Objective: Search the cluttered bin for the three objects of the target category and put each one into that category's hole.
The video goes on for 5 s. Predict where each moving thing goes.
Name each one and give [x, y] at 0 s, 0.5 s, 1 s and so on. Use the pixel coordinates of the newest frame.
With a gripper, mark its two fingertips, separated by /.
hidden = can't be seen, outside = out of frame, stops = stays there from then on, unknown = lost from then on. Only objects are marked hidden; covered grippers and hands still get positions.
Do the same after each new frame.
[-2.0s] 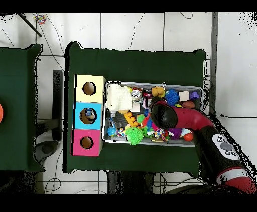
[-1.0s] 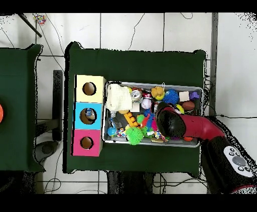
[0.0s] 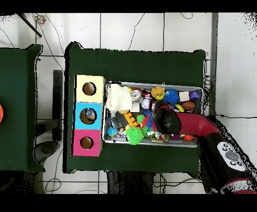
brown plush monkey: [158, 92] [159, 92] [159, 95] [157, 100] [156, 101] [157, 101] [157, 102] [156, 104] stops
pink spiky ball: [155, 125] [155, 125] [155, 125] [153, 126] [151, 128] stops
gripper: [155, 101]/[162, 101] [153, 98]/[161, 98] [157, 100]/[164, 100] [156, 101]/[163, 102] [154, 104]/[160, 104] [159, 105]/[159, 105] [162, 106]/[162, 106] [165, 109]/[165, 109] [162, 117]/[162, 117] [157, 126]/[157, 126] [155, 123]/[155, 123]

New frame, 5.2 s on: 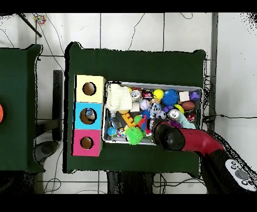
brown plush monkey: [155, 104] [155, 104] [155, 104] [155, 104] [155, 104] [155, 104] [155, 104] [155, 104] [155, 104] [158, 104] [160, 106]
gripper: [154, 119]/[154, 119] [150, 114]/[158, 114] [149, 114]/[157, 113] [145, 113]/[153, 113] [144, 110]/[151, 110] [148, 104]/[155, 104] [152, 103]/[160, 103] [151, 103]/[159, 103] [144, 103]/[151, 103] [142, 104]/[149, 103] [147, 109]/[154, 109]

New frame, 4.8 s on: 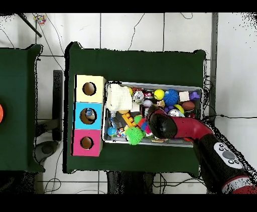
gripper: [145, 105]/[152, 105] [150, 113]/[157, 113] [153, 113]/[160, 113] [157, 115]/[164, 115] [163, 118]/[163, 118] [164, 120]/[164, 120] [162, 121]/[169, 121] [162, 121]/[169, 121] [157, 122]/[164, 122] [157, 124]/[158, 124] [161, 125]/[161, 125]

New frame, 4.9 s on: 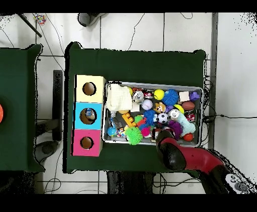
gripper: [160, 125]/[160, 125] [167, 127]/[167, 127] [170, 132]/[170, 132] [168, 122]/[168, 122] [163, 115]/[171, 115] [162, 113]/[170, 113] [158, 112]/[166, 112] [153, 117]/[161, 117] [151, 127]/[158, 127] [155, 127]/[162, 128] [160, 130]/[168, 131]

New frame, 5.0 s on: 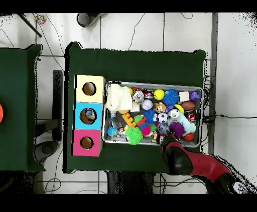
gripper: [160, 130]/[168, 131] [164, 132]/[166, 132] [164, 132]/[165, 132] [166, 132]/[167, 132] [174, 133]/[174, 133] [177, 135]/[177, 135] [158, 132]/[159, 132] [144, 132]/[152, 131] [144, 135]/[152, 135] [147, 137]/[155, 137] [153, 133]/[160, 133]

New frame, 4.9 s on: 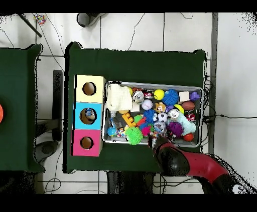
crushed clear plastic bottle: [160, 128] [160, 127] [160, 127] hidden hidden [161, 129] [161, 129] [161, 129] [161, 130] [161, 133] [162, 130]
gripper: [151, 134]/[159, 135] [157, 129]/[164, 129] [158, 122]/[165, 122] [154, 123]/[162, 123] [154, 120]/[161, 120] [157, 121]/[163, 121] [162, 123]/[162, 123] [163, 125]/[163, 125] [165, 130]/[165, 130] [164, 135]/[164, 135] [160, 138]/[160, 138]

